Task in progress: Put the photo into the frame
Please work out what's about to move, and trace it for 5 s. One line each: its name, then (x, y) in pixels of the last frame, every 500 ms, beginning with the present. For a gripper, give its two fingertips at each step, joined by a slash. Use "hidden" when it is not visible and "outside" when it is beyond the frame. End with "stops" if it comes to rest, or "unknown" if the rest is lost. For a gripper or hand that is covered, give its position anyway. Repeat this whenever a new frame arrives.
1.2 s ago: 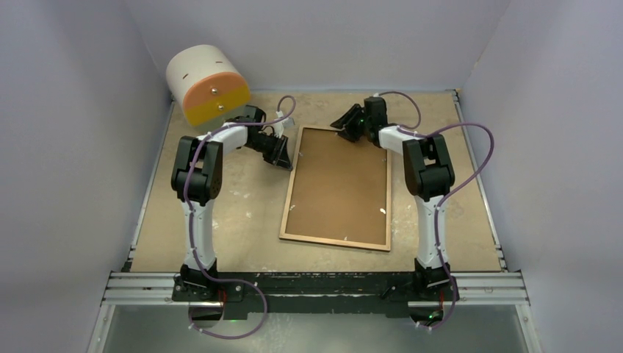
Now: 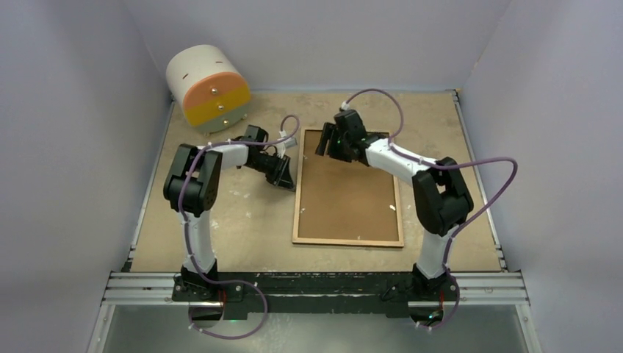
picture frame with photo: (348, 186) (350, 186) (350, 185) (347, 185) (318, 177) (282, 160) (291, 157) (305, 151) (319, 151) (328, 157) (310, 167)
robot's left gripper: (295, 188)/(296, 189) (261, 167)/(264, 170) (229, 169)/(237, 175) (225, 169)/(234, 176) (227, 169)/(236, 174) (229, 140)/(238, 145) (262, 119)/(270, 125) (283, 109)/(292, 116) (282, 122)/(291, 130) (256, 154)/(265, 161) (251, 163)/(259, 170)
robot's right gripper: (318, 151)/(334, 156) (293, 178)/(307, 176) (298, 182)/(304, 181) (300, 181)/(304, 180) (271, 166)/(275, 166) (263, 126)/(265, 127) (275, 118)/(281, 122) (288, 114)/(306, 117) (335, 123)/(341, 123) (357, 147)/(362, 148) (345, 167)/(349, 169)

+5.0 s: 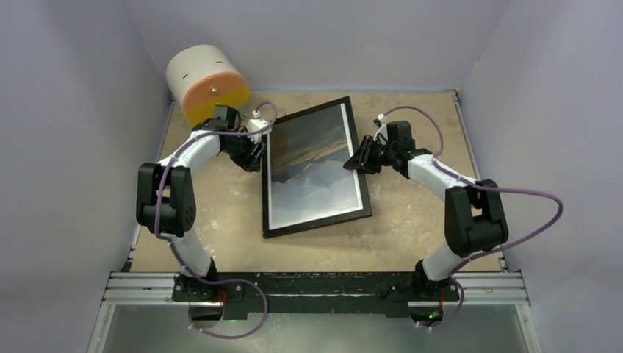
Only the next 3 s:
picture frame with photo: (311, 167) (310, 176) (314, 182) (318, 184) stops
robot's left gripper: (251, 162)/(260, 169) (247, 171)/(255, 179) (256, 174)/(263, 182) (260, 177)/(266, 186) (236, 150)/(250, 158) (223, 163)/(243, 169) (223, 164)/(247, 173)
robot's right gripper: (345, 167)/(349, 169) (345, 186)/(350, 188) (345, 195)/(355, 200) (349, 187)/(370, 195) (377, 149)/(402, 158) (409, 163)/(435, 173) (403, 171)/(430, 178)

